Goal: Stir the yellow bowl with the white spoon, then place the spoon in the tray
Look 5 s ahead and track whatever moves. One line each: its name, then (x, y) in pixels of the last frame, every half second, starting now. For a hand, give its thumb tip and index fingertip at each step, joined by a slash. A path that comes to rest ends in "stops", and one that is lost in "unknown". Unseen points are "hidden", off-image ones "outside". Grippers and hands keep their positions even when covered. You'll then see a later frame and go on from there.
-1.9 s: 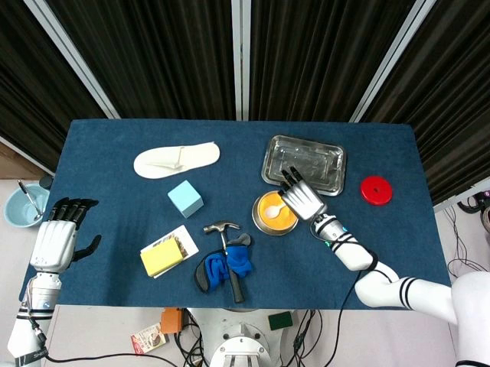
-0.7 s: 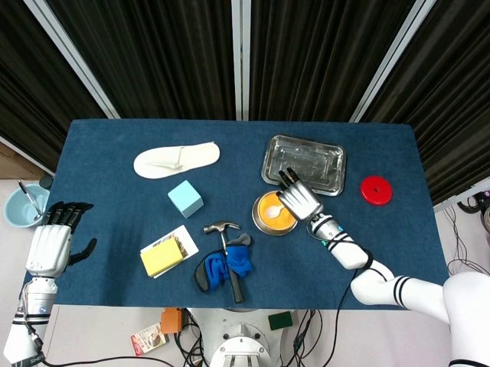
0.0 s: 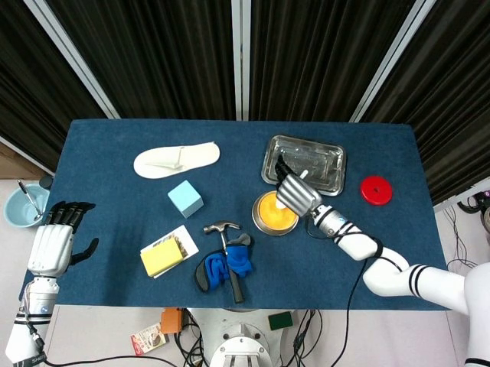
white plastic spoon: (289, 191) (286, 190) (285, 195) (287, 198) (291, 192) (288, 185) (281, 186) (278, 190) (279, 193) (286, 197) (294, 194)
right robot hand: (293, 187)/(286, 177) (289, 187)/(284, 179) (289, 192)/(284, 184) (291, 194)/(286, 187) (296, 188)/(288, 180) (293, 183)/(287, 175) (286, 187)/(277, 180) (283, 192)/(273, 184) (283, 192)/(275, 185) (292, 194)/(287, 186) (299, 191)/(291, 182)

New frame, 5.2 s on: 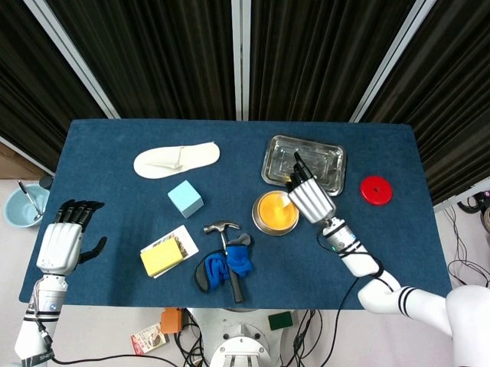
white plastic spoon: (297, 192) (281, 192) (274, 189) (281, 186) (280, 187) (281, 186) (294, 176) (304, 168) (300, 171) (295, 173) (295, 173)
left robot hand: (105, 238)/(103, 204) (104, 241)/(103, 208) (100, 243)/(98, 210) (100, 243)/(98, 210) (100, 243)/(97, 210) (102, 243)/(99, 209) (103, 242)/(100, 208) (101, 243)/(98, 209) (96, 243)/(93, 210) (90, 242)/(87, 208) (91, 246)/(88, 213)
right robot hand: (302, 189)/(292, 180) (285, 191)/(278, 183) (280, 191)/(271, 182) (287, 185)/(277, 177) (284, 188)/(275, 178) (286, 187)/(279, 176) (298, 176)/(293, 163) (308, 167)/(303, 153) (307, 166)/(304, 151) (309, 159)/(309, 146) (408, 231)/(417, 187)

